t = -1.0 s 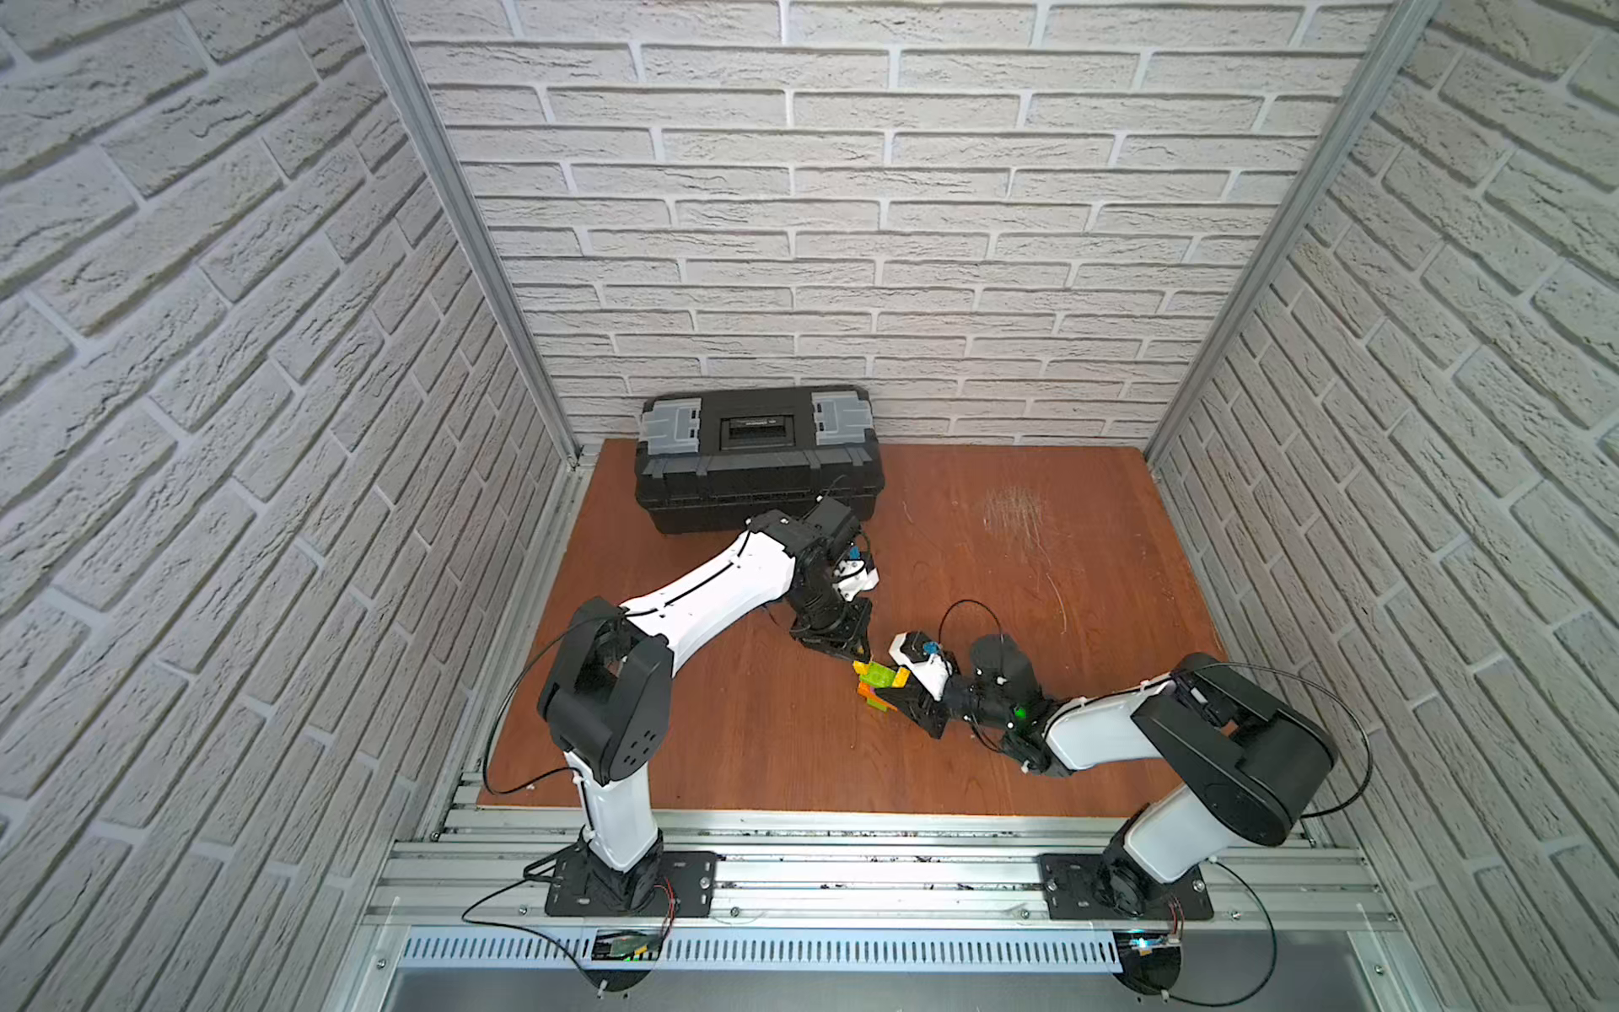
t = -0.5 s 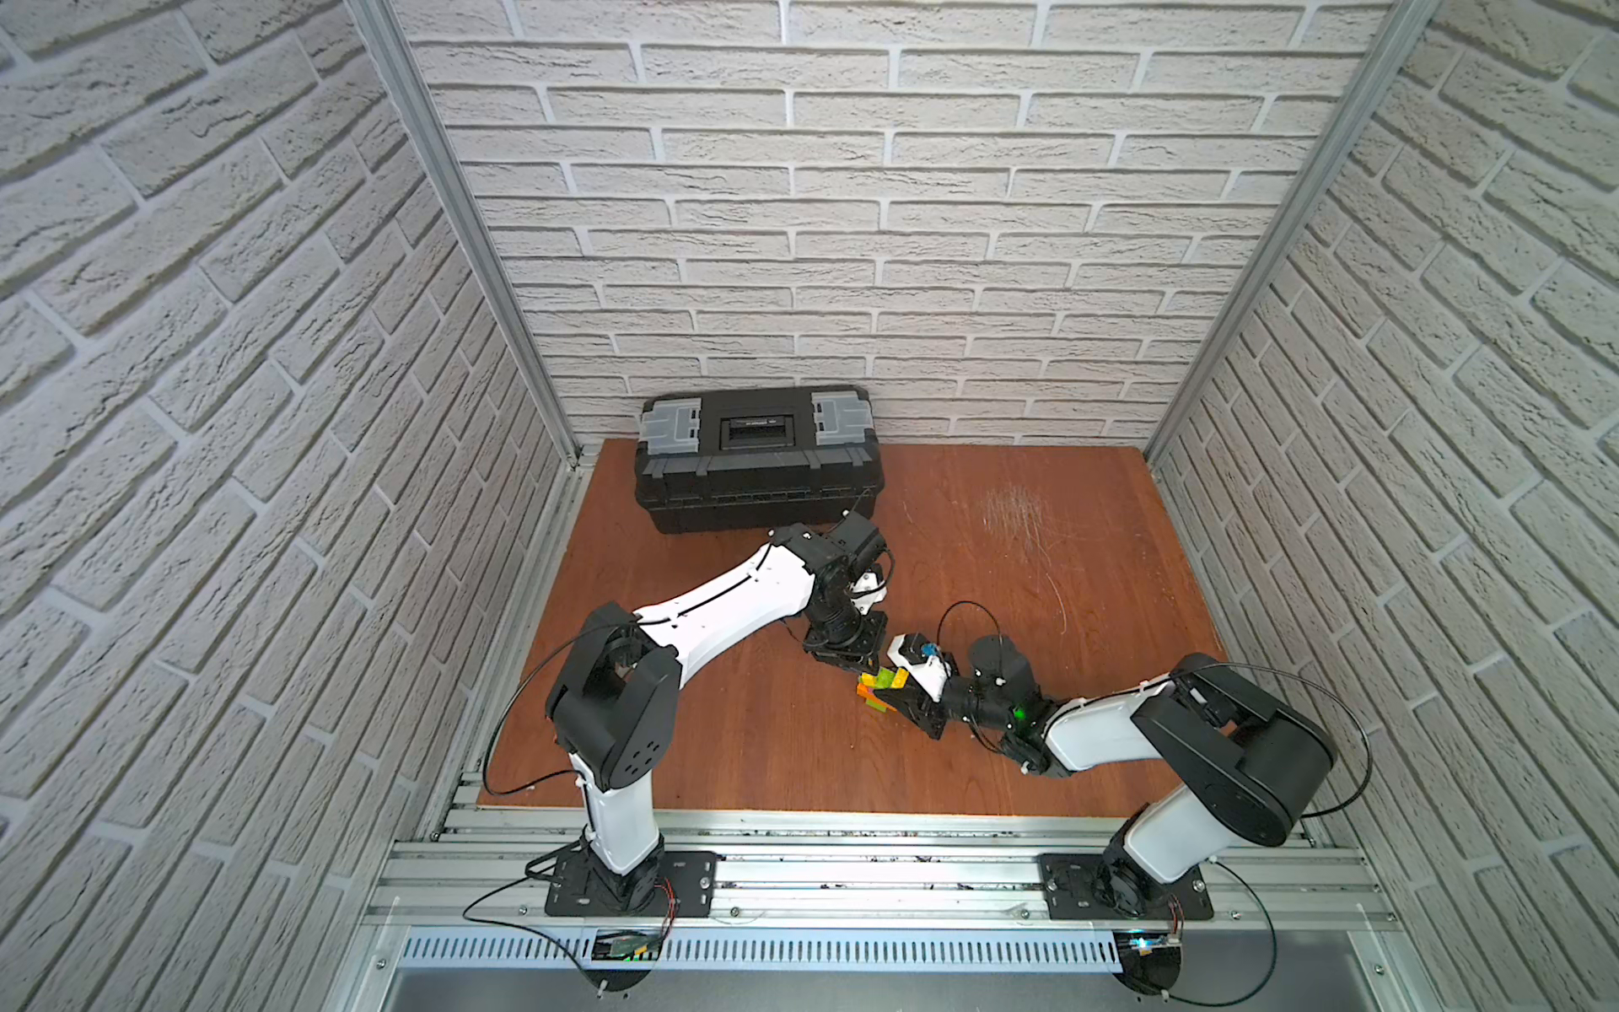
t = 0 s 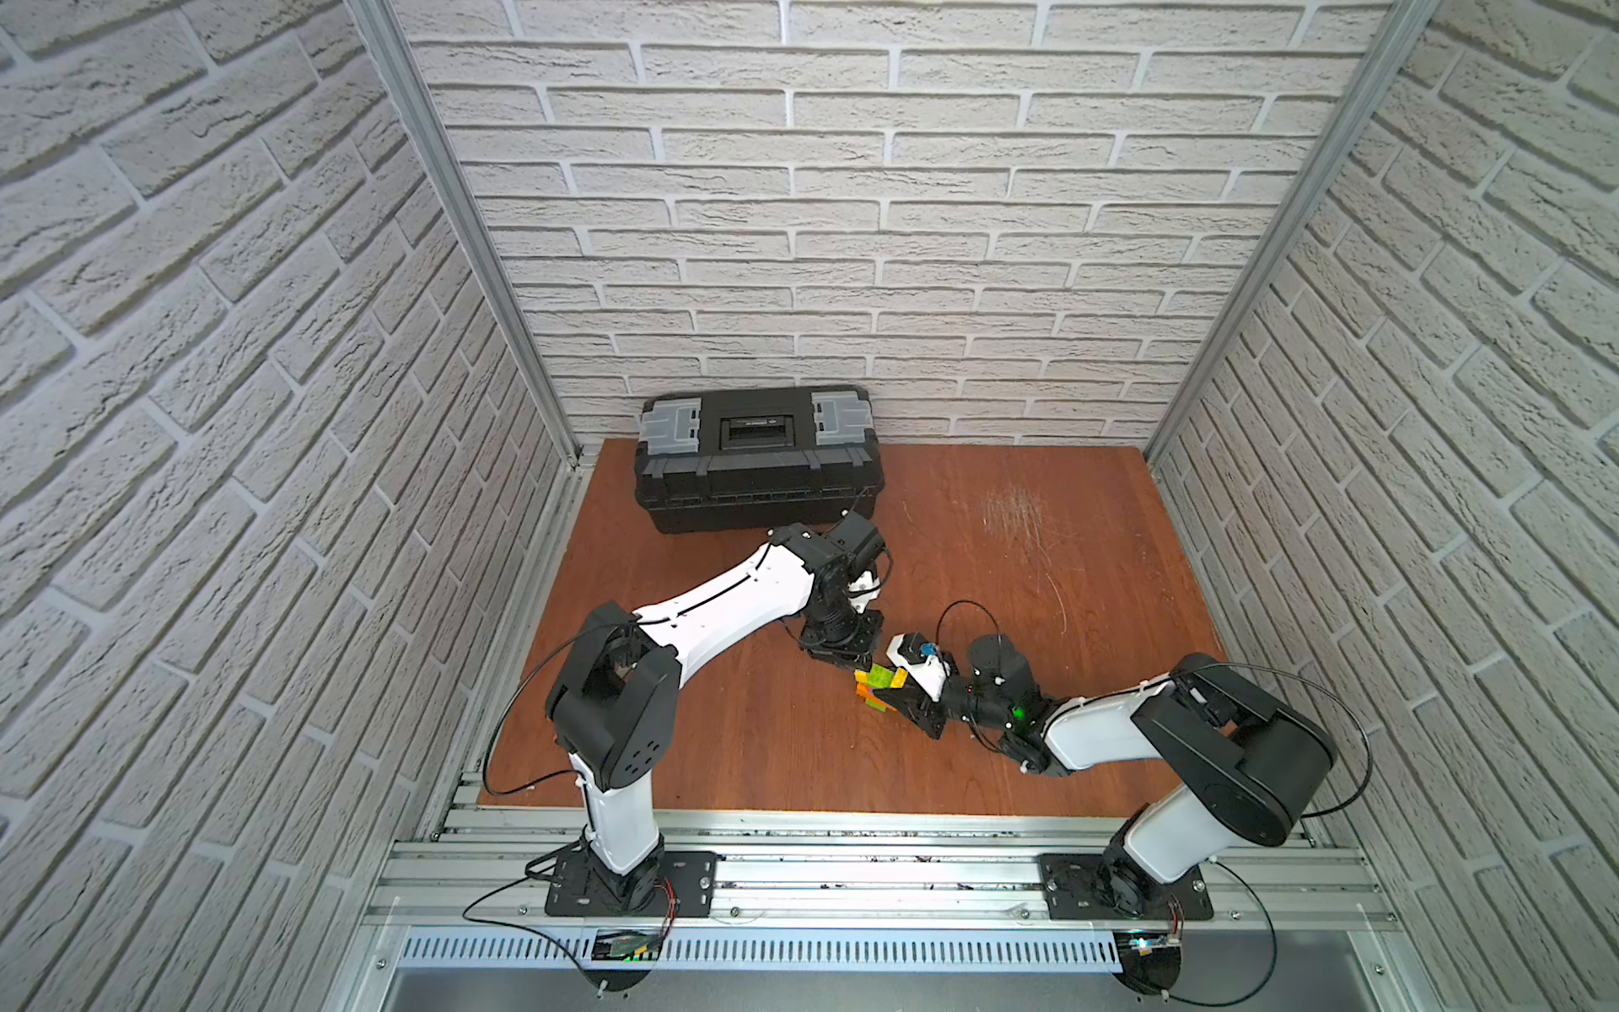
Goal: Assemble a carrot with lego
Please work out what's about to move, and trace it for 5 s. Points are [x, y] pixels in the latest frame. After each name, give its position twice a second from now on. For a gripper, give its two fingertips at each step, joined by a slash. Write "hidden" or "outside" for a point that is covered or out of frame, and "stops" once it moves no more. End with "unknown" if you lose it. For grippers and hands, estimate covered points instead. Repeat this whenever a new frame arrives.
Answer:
multicolored lego assembly: [880, 686] [880, 686] [880, 686] [880, 686] [880, 686] [880, 686] [880, 686] [872, 673] [860, 660] [847, 653] [842, 645]
robot's left gripper: [860, 667]/[869, 669] [863, 664]/[873, 665] [862, 665]/[872, 667] [861, 665]/[871, 667] [861, 666]/[871, 668] [863, 668]/[873, 670] [865, 672]/[874, 675] [825, 658]/[885, 676] [780, 566]/[845, 561] stops
robot's right gripper: [874, 694]/[882, 677] [873, 694]/[881, 676] [873, 693]/[881, 676] [873, 693]/[881, 676] [873, 694]/[880, 676] [873, 694]/[880, 676] [873, 694]/[880, 677] [873, 693]/[881, 676] [863, 687]/[870, 670] [843, 661]/[852, 648] [836, 655]/[851, 642]

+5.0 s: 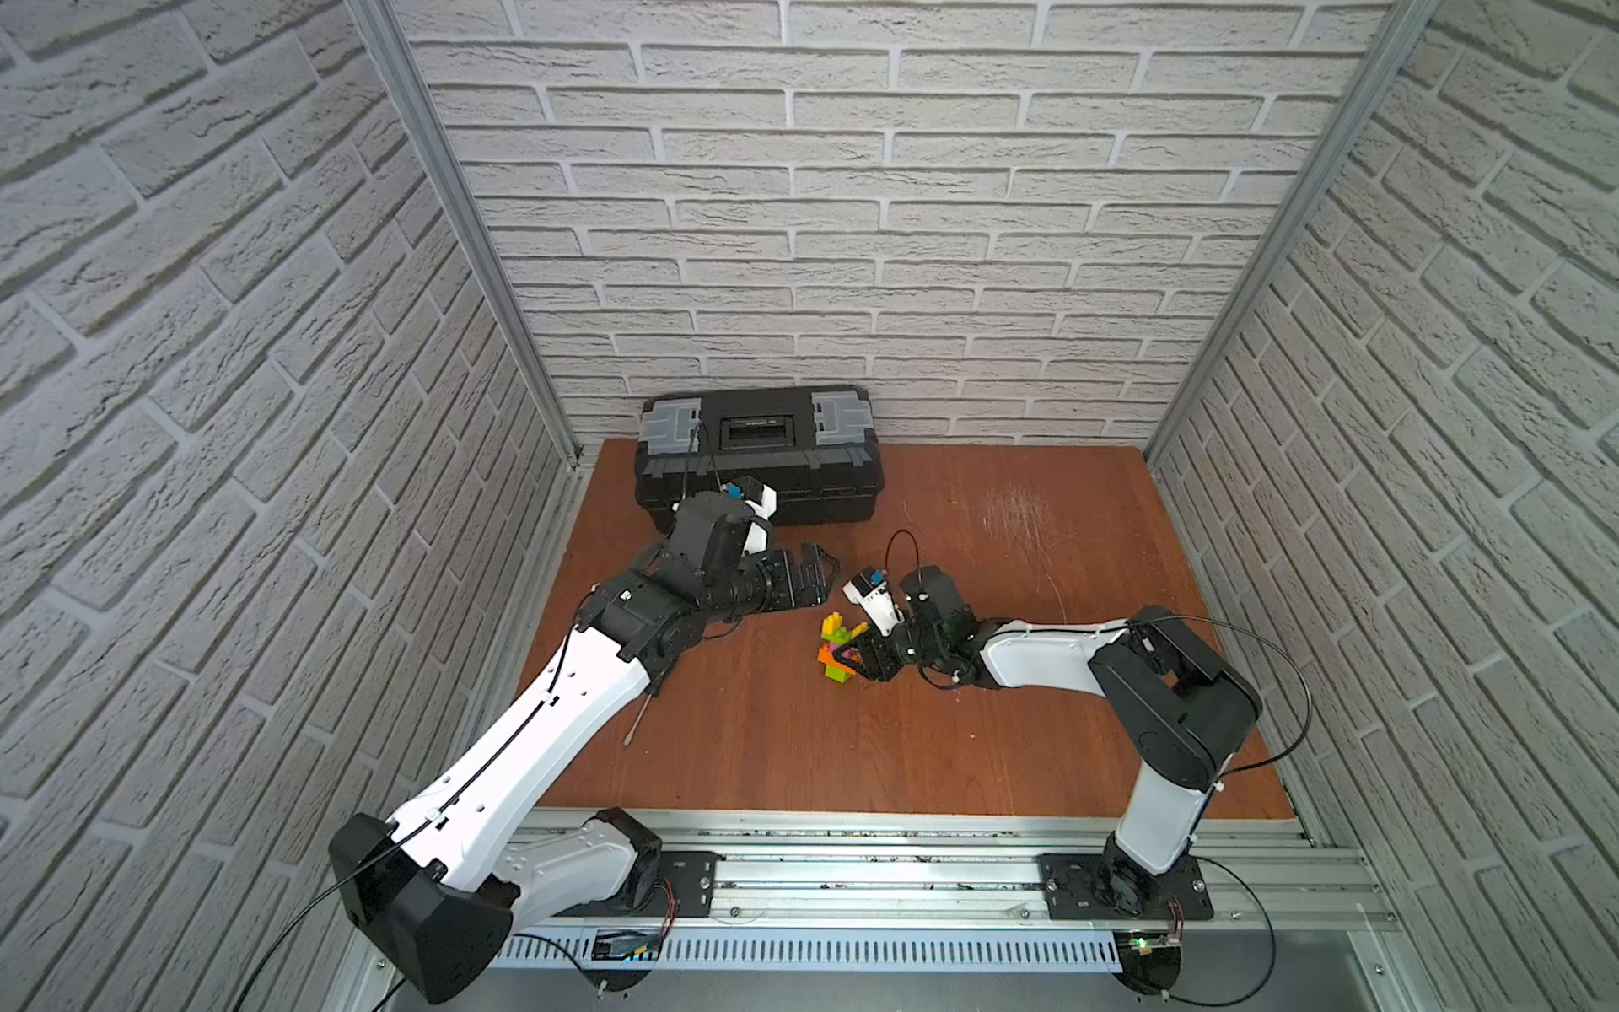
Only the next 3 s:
robot's left gripper: [778, 576]/[838, 566] [760, 576]/[821, 568] [709, 576]/[772, 567] [607, 579]/[675, 568] [584, 602]/[650, 585] [597, 602]/[659, 591] [604, 599]/[665, 590]
robot's right gripper: [836, 655]/[851, 643] [855, 653]/[894, 630] [900, 612]/[946, 586] [1021, 600]/[1088, 593] [1030, 601]/[1093, 600] [1032, 587]/[1092, 587] [1028, 587]/[1087, 586]

